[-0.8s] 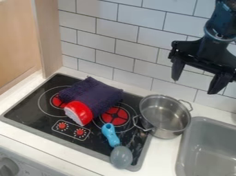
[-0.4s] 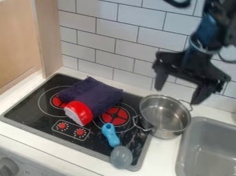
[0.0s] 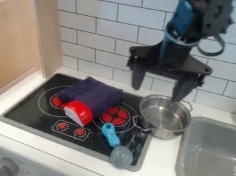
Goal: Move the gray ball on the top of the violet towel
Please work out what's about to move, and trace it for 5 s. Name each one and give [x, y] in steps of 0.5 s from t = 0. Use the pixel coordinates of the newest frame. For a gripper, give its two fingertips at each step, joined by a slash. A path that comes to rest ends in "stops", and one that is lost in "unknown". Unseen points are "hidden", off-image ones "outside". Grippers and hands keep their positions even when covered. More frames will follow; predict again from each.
gray ball-shaped ladle with blue handle: [117, 148] [117, 148] [117, 148] [116, 149] [117, 148] [120, 148] [119, 145] [116, 136] [110, 115] [106, 94] [103, 88]
black robot gripper: [136, 89]/[175, 101] [109, 133]/[153, 133] [99, 143]/[141, 139] [98, 148]/[136, 146] [104, 150]/[133, 151] [110, 149]/[130, 148] [110, 147]/[128, 146] [105, 137]/[124, 137] [100, 116]/[117, 115] [97, 94]/[112, 93] [94, 89]/[108, 88]

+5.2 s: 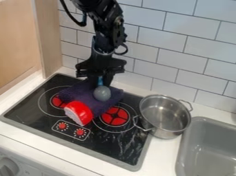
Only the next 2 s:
black robot gripper: [93, 88]/[106, 87] [94, 92]/[110, 90] [91, 96]/[112, 93] [83, 81]/[111, 78] [79, 71]/[109, 67]

